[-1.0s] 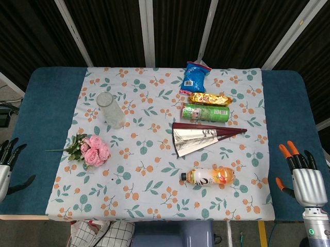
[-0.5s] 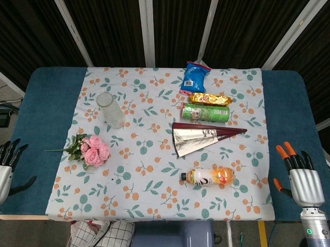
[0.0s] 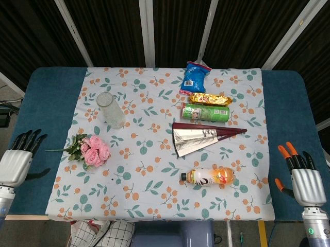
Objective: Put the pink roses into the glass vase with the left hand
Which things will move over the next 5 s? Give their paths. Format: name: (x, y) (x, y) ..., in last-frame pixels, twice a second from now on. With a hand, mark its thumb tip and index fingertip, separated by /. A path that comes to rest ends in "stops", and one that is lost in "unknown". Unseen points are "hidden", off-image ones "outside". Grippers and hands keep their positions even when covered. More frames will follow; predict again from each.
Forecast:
pink rose bouquet: (88, 151) (88, 151) (88, 151) (91, 152) (97, 150) (102, 137) (96, 100) (97, 70) (100, 62) (99, 63) (98, 69)
left robot hand: (50, 169)/(47, 135) (75, 161)/(77, 129) (88, 164)/(95, 133) (93, 160)/(100, 136) (94, 158)/(105, 134) (95, 144)/(107, 118) (91, 107)/(100, 80) (93, 80)/(97, 54) (97, 72)/(100, 48) (97, 73)/(100, 50) (96, 79)/(99, 56)
right robot hand: (276, 179)/(279, 146) (280, 179)/(284, 146) (282, 178)/(287, 145) (283, 178)/(288, 144) (283, 178)/(288, 144) (283, 177)/(289, 144) (287, 174)/(294, 143) (292, 172)/(302, 141) (296, 172)/(307, 140) stops

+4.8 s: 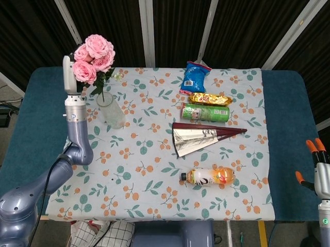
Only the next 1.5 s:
pink rose bouquet: (95, 64) (102, 77) (96, 86) (100, 98)
left robot hand: (93, 74)/(96, 51) (99, 86)/(103, 62) (94, 102)/(95, 61) (89, 121)/(89, 83)
right robot hand: (297, 172)/(307, 141) (296, 173)/(306, 142) (295, 172)/(306, 141) (290, 173)/(299, 141)

